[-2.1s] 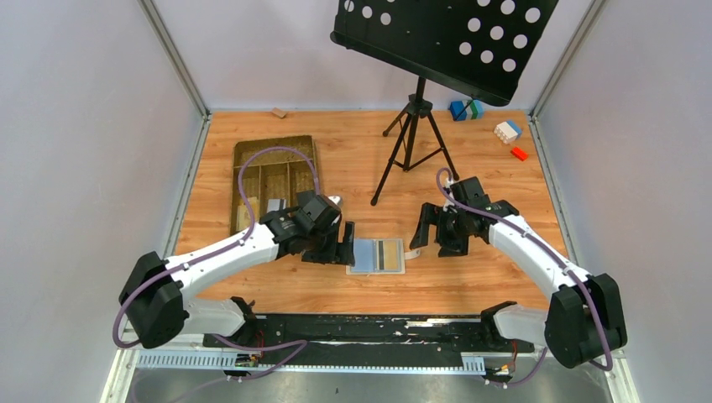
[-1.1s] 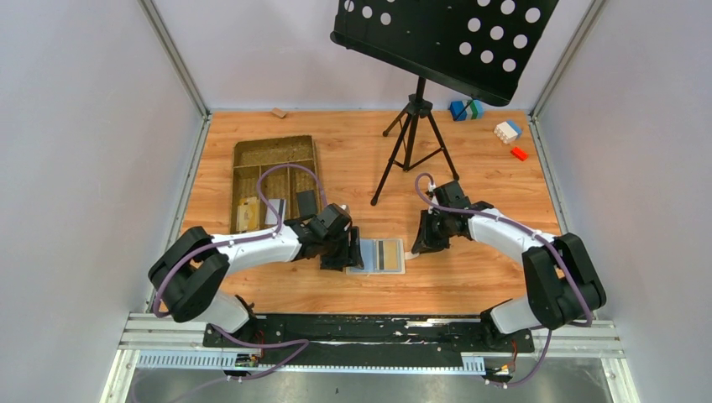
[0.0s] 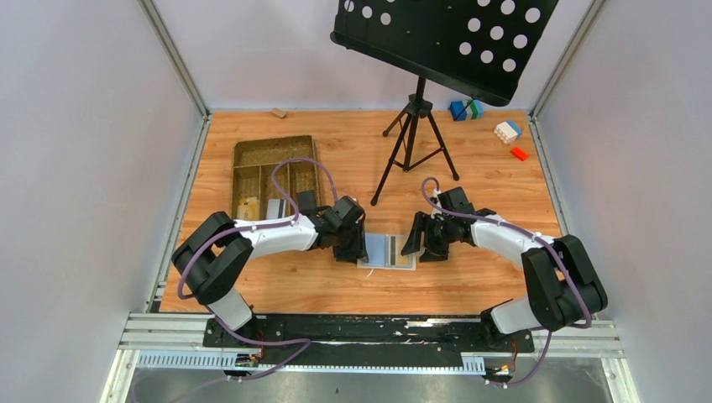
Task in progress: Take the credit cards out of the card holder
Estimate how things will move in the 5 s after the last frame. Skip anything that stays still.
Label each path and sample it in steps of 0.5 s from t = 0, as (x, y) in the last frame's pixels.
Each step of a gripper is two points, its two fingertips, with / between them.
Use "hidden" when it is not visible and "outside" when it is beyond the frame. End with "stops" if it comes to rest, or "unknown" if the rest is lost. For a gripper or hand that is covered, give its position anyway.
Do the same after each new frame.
robot's left gripper: (357, 261)/(367, 259) (344, 262)/(356, 261) (356, 258)/(371, 259) (375, 250)/(400, 265) (384, 252)/(407, 270) (389, 256)/(410, 273) (388, 261)/(402, 270) (389, 261)/(401, 268) (390, 262)/(401, 269) (394, 264)/(404, 270) (391, 252)/(407, 259)
robot's right gripper: (403, 252)/(419, 259) (418, 252)/(426, 255) (419, 249)/(420, 249) (413, 248)/(414, 248) (410, 249)/(412, 250) (410, 249)/(411, 250) (410, 249)/(411, 249) (403, 239)/(423, 251) (400, 240)/(415, 252) (402, 245)/(407, 249) (404, 247)/(405, 248)

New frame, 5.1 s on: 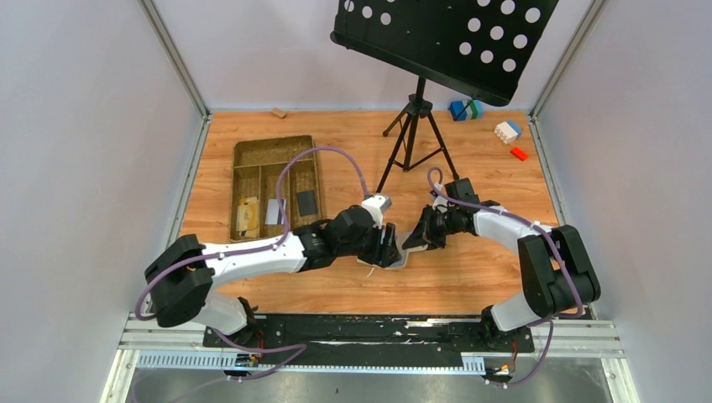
open card holder: (384, 249) (381, 245) (378, 242) (375, 238) (375, 233) (378, 230) (381, 229) (385, 231) (385, 230) (385, 231) (384, 237)
gold credit card with dark stripe: (399, 247) (397, 244) (394, 241) (390, 238) (390, 234) (393, 230) (397, 228) (401, 230) (400, 228) (397, 228) (394, 232)
robot's left gripper: (385, 250)/(400, 256) (353, 241)/(376, 243) (344, 247)/(366, 246) (361, 245)/(371, 244) (367, 239)/(367, 239) (373, 234)/(373, 234) (371, 232)/(371, 231) (342, 231)/(353, 229) (387, 242)/(394, 241) (390, 236)/(391, 235) (385, 229)/(385, 229)
robot's right gripper: (404, 246)/(405, 247) (405, 241)/(406, 242) (403, 237)/(404, 238) (399, 235)/(399, 236) (395, 228)/(402, 236) (391, 225)/(398, 232) (393, 228)/(394, 229) (400, 236)/(401, 237) (397, 234)/(398, 235) stops

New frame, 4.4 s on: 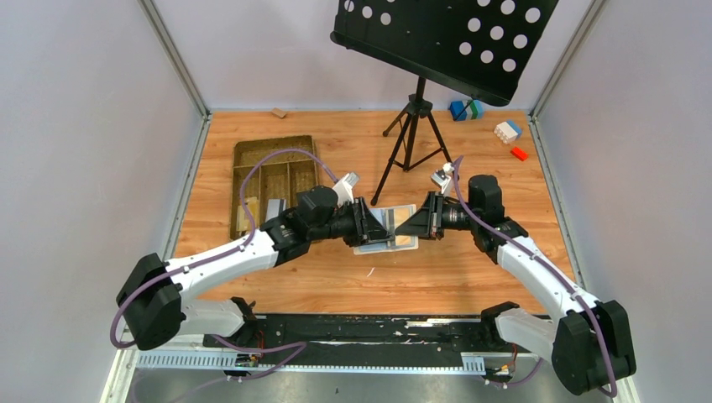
robot's left gripper: (389, 237)/(393, 236) (386, 229)/(386, 229) (379, 231)/(379, 231) (344, 251)/(355, 245) (362, 240)/(368, 234) (368, 229)/(368, 229) (370, 226)/(370, 226) (367, 224)/(367, 224) (365, 225)/(365, 225) (367, 226)/(367, 226) (371, 221)/(371, 221)
robot's right gripper: (395, 231)/(396, 232) (394, 229)/(395, 233) (397, 237)/(398, 238) (399, 234)/(399, 234) (397, 226)/(398, 227) (397, 219)/(397, 221) (397, 218)/(399, 222) (402, 215)/(406, 221) (404, 213)/(406, 217) (404, 212)/(404, 214) (398, 216)/(400, 220)

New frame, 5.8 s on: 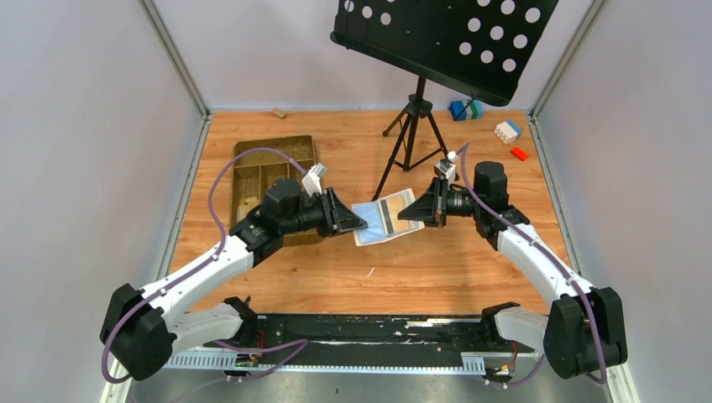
robot's left gripper: (361, 225)/(366, 222) (352, 219)/(359, 217) (384, 218)/(387, 215) (388, 218)/(390, 216) (387, 215)/(387, 215) (379, 217)/(379, 217) (382, 214)/(382, 213) (383, 210)/(383, 210) (383, 209)/(383, 209) stops

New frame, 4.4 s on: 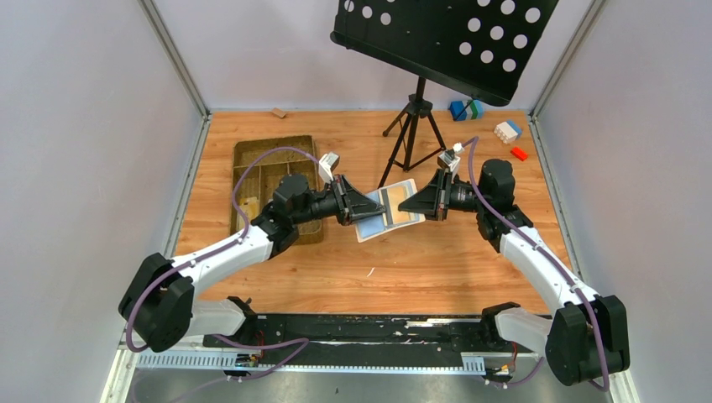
robot's left gripper: (385, 209)/(385, 208) (387, 207)/(387, 207) (386, 210)/(386, 210) (380, 213)/(380, 213) (377, 214)/(377, 214) (380, 214)/(380, 214) (388, 216)/(388, 216) (389, 213)/(389, 213) (379, 216)/(379, 216) (374, 215)/(374, 215) (367, 217)/(367, 217)

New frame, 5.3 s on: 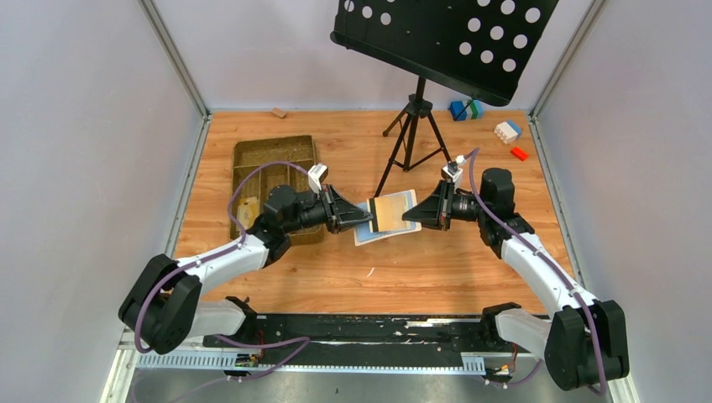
open card holder: (386, 218) (385, 217) (387, 218) (401, 225) (408, 233) (408, 234) (408, 235) (407, 237) (402, 233) (390, 230) (375, 227)
gold credit card with dark stripe: (387, 214) (390, 213) (389, 214) (339, 209) (257, 210) (249, 212) (247, 215) (245, 218) hidden hidden hidden
robot's left gripper: (373, 216)/(373, 216) (377, 217)/(377, 215) (375, 214)/(375, 214) (334, 210)/(334, 210) (256, 206)/(256, 206) (241, 201)/(241, 201) (245, 204)/(245, 204) (241, 215)/(248, 216) (254, 215)/(279, 211) (323, 244)/(338, 232) (350, 231)/(357, 218)
robot's right gripper: (403, 216)/(403, 217) (402, 214)/(402, 216) (404, 215)/(404, 217) (414, 222)/(415, 223) (419, 231)/(420, 232) (419, 231)/(420, 233) (419, 233)/(420, 234) (418, 235)/(420, 236) (416, 232)/(417, 233) (403, 224)/(404, 225) (392, 220)/(393, 221)

